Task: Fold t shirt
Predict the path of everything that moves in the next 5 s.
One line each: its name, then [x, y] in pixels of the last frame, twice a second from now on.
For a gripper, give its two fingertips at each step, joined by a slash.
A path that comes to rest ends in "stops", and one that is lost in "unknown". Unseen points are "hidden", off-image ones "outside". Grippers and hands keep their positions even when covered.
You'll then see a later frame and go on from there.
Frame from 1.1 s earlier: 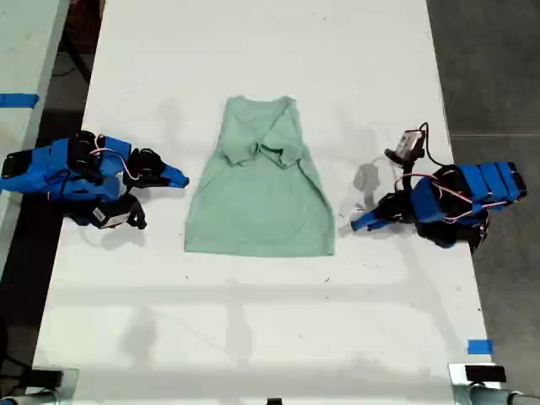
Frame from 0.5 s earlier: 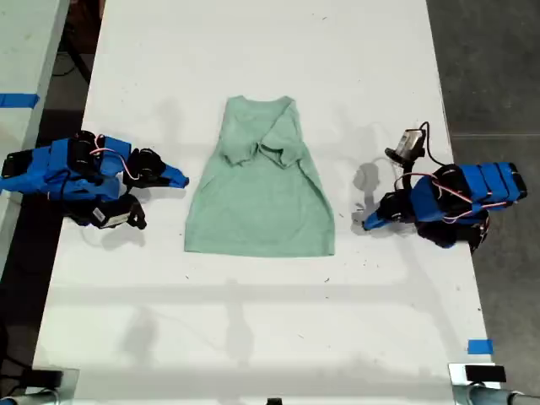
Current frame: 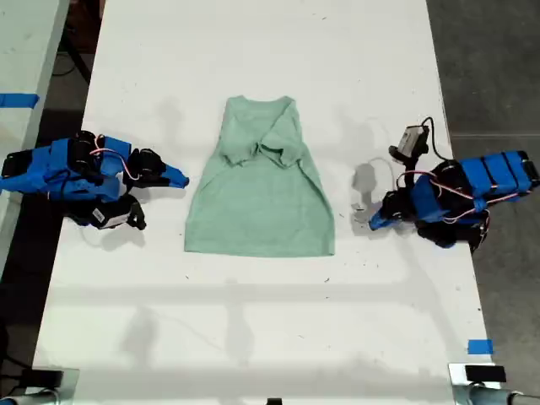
robot's right gripper: [376, 226]/[375, 225] [356, 219]/[355, 219] [341, 243]/[319, 240] [344, 250]/[325, 247] [339, 246]/[322, 244] [338, 245]/[328, 244] [340, 240]/[338, 240] [316, 232]/[314, 232] [280, 245]/[279, 245] [273, 249]/[251, 261] [295, 233]/[268, 242]

